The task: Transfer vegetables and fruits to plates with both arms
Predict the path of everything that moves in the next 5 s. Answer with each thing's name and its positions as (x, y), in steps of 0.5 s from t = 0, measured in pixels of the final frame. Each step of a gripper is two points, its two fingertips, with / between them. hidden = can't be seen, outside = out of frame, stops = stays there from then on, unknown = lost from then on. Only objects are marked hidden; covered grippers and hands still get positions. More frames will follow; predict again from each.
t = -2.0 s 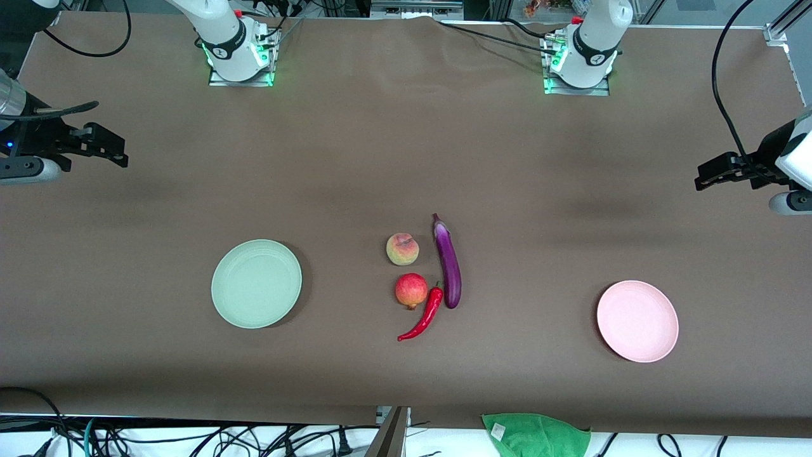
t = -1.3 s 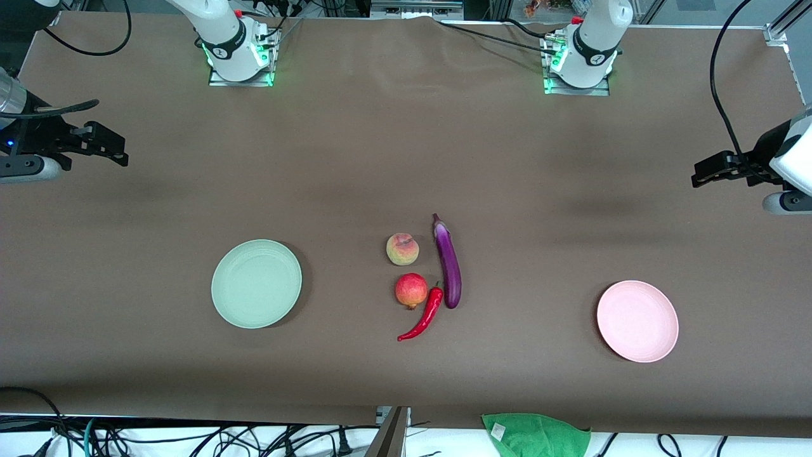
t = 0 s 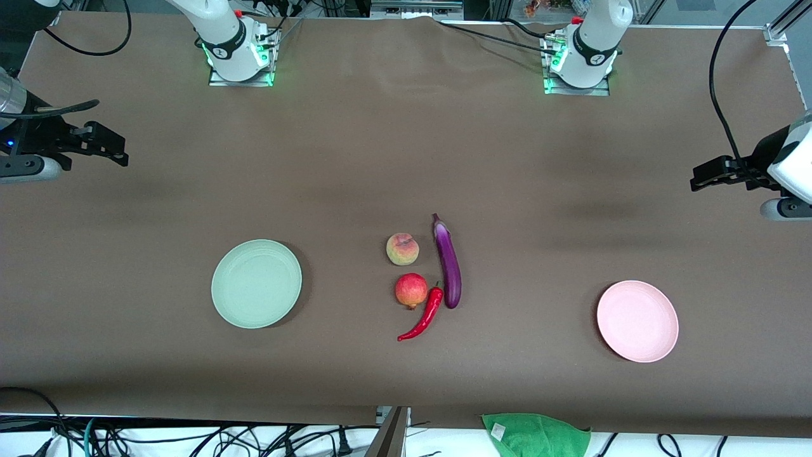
yellow-pink peach: (402, 249) (402, 249) (402, 249) (402, 249) (402, 249) (402, 249) (402, 249) (402, 249) (402, 249) (327, 255) (265, 266)
purple eggplant: (448, 261) (448, 261) (448, 261) (448, 261) (448, 261) (448, 261) (448, 261) (448, 261) (448, 261) (481, 272) (530, 284)
robot's left gripper: (693, 186)/(744, 184) (673, 187)/(723, 188) (618, 186)/(665, 193) (569, 198)/(613, 209) (495, 222)/(535, 229) (462, 245)/(500, 247) (448, 259)/(483, 260) (441, 264)/(475, 262) (443, 272)/(471, 270) (460, 281)/(474, 280) (527, 299)/(542, 299)
robot's right gripper: (72, 165)/(124, 162) (72, 165)/(124, 162) (72, 166)/(124, 162) (73, 167)/(125, 164) (148, 190)/(192, 181) (286, 245)/(324, 243) (363, 253)/(397, 254) (388, 248)/(421, 249) (389, 254)/(416, 255) (347, 258)/(375, 260) (240, 279)/(269, 276)

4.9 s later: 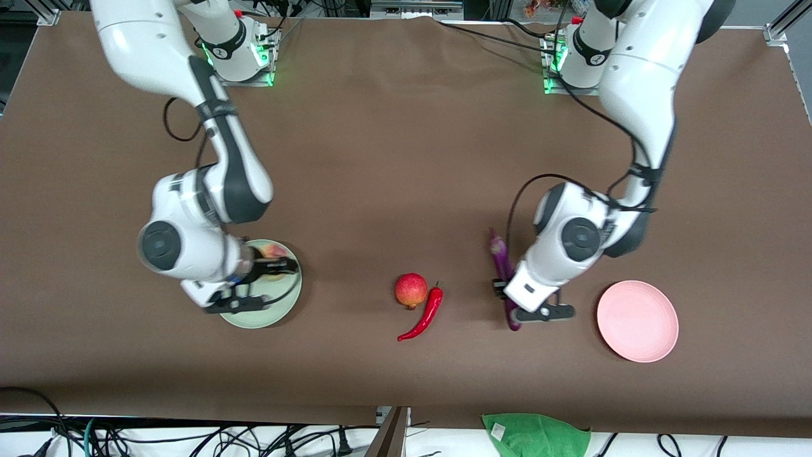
yellow-pink peach: (272, 260) (244, 283) (229, 288) stops
red pomegranate: (411, 289) (411, 289) (411, 289) (411, 289) (411, 289) (372, 296) (312, 305) (284, 292) (263, 278) stops
purple eggplant: (505, 281) (603, 293) (632, 299) stops
red chili pepper: (425, 315) (425, 315) (425, 315) (425, 315) (425, 315) (425, 315) (425, 315) (425, 315) (429, 316) (460, 327) (490, 338)
robot's left gripper: (503, 295)/(518, 295) (600, 308)/(616, 312) (625, 312)/(640, 316) (627, 314)/(643, 317) (603, 314)/(636, 317) (564, 310)/(597, 314) (513, 305)/(546, 314) (445, 292)/(477, 304) (418, 286)/(449, 297) (425, 295)/(443, 302) (450, 312)/(462, 315)
robot's right gripper: (260, 273)/(289, 271) (224, 286)/(258, 280) (303, 268)/(338, 271) (379, 274)/(410, 281) (398, 278)/(428, 285) (390, 289)/(416, 293) (306, 294)/(335, 293) (249, 279)/(275, 277) (211, 263)/(248, 259) (116, 208)/(160, 202) (88, 172)/(136, 167)

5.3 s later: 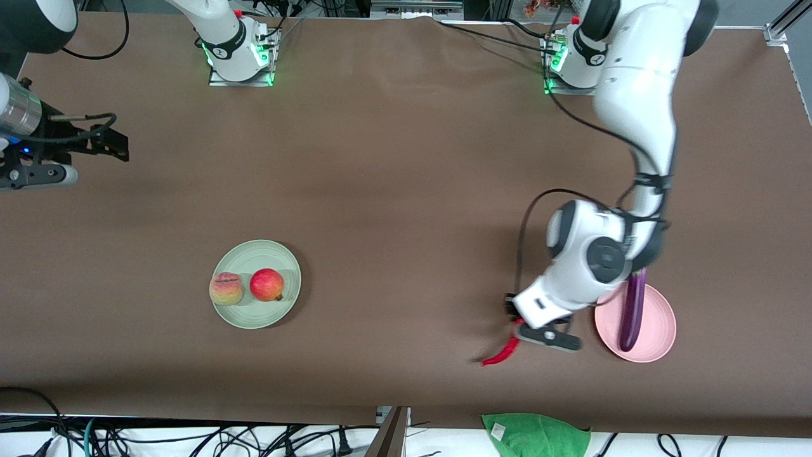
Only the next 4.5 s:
red chili pepper: (509, 345) (580, 335) (652, 325) stops
robot's left gripper: (515, 317)/(528, 321) (634, 313)/(647, 318) (659, 302)/(672, 307) (653, 296)/(664, 299) (641, 293)/(673, 300) (650, 277)/(690, 284) (711, 227)/(765, 234) (729, 187)/(781, 187) (712, 178)/(762, 177) (708, 179)/(757, 178)
robot's right gripper: (72, 160)/(124, 157) (59, 167)/(115, 163) (60, 173)/(114, 170) (64, 168)/(117, 165) stops

